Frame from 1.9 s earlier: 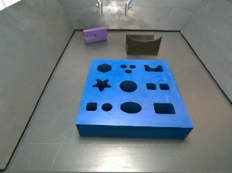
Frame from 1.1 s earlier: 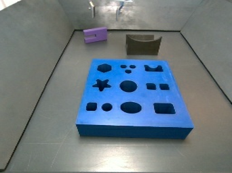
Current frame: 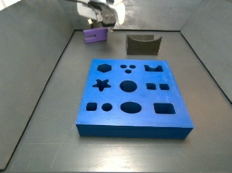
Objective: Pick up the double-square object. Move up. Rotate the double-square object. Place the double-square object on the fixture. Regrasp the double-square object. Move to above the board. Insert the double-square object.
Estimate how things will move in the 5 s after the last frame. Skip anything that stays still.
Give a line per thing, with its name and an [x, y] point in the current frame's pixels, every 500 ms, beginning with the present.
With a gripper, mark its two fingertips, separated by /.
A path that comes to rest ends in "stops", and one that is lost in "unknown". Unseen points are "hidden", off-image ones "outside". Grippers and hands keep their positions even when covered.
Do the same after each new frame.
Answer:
purple double-square block: [95, 35] [96, 36] [97, 36] [98, 35] [96, 27] [93, 25] [91, 26] [91, 25] [90, 24] [91, 23] [92, 23]
gripper: [109, 38]/[93, 33] [105, 38]/[98, 36] [106, 38]/[99, 35] [107, 37]/[100, 34] [106, 27]/[99, 25] [101, 30]/[94, 28] [101, 31]/[95, 28] [99, 31]/[96, 27] [98, 31]/[97, 27] [96, 31]/[99, 27] [95, 31]/[100, 28]

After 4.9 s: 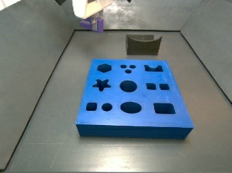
purple double-square block: [92, 23] [94, 23] [96, 23] [97, 23] [97, 27] [97, 34] stops
gripper: [95, 31]/[100, 27] [94, 30]/[101, 28] [93, 30]/[102, 28] [93, 29]/[102, 29] [93, 32]/[102, 33] [94, 41]/[102, 41] [94, 41]/[102, 41] [94, 41]/[102, 41] [89, 40]/[108, 40] [88, 29]/[108, 30] [86, 18]/[107, 18]

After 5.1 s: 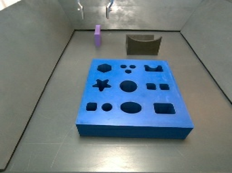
gripper: [86, 19]/[107, 19] [87, 23]/[106, 20] [89, 25]/[104, 19] [92, 26]/[101, 18] [95, 26]/[98, 18] [99, 26]/[94, 18] [102, 25]/[91, 18] [105, 25]/[88, 19] [107, 23]/[87, 20] [107, 22]/[86, 21] [107, 31]/[87, 30]

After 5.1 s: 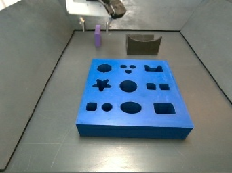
purple double-square block: [98, 36] [98, 36] [97, 33] [97, 27] [96, 22] [96, 13] [95, 4] [94, 0] hidden hidden hidden
gripper: [106, 34]/[87, 32] [107, 42]/[88, 41] [107, 44]/[89, 43] [102, 43]/[94, 42] [102, 33]/[93, 33] [102, 23]/[92, 22] [101, 10]/[91, 9] outside outside outside outside

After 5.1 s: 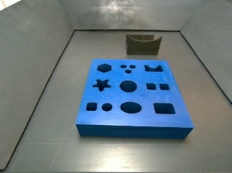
purple double-square block: hidden [133, 1] [140, 3] [144, 9] [143, 22] [143, 26] [143, 30] [143, 33] stops
gripper: outside [141, 4]/[129, 4] [149, 4]/[137, 5] [152, 11]/[141, 12] [150, 30]/[140, 29] [150, 37]/[140, 37] [157, 35]/[135, 34] [161, 19]/[137, 19] [165, 4]/[139, 3] [167, 1]/outside [166, 2]/outside

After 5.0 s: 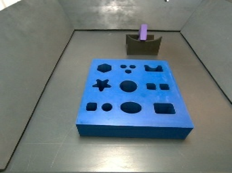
purple double-square block: [143, 33] [143, 33] [143, 33] [143, 33] [143, 33] [143, 33] [143, 33] [143, 33] [141, 28] [130, 15] [117, 1]
gripper: [166, 2]/outside [164, 1]/outside outside outside outside [157, 12]/[133, 11] [154, 27]/[132, 27] [153, 38]/[132, 38] [145, 35]/[135, 35] [135, 19]/[125, 19] [124, 1]/[113, 1]

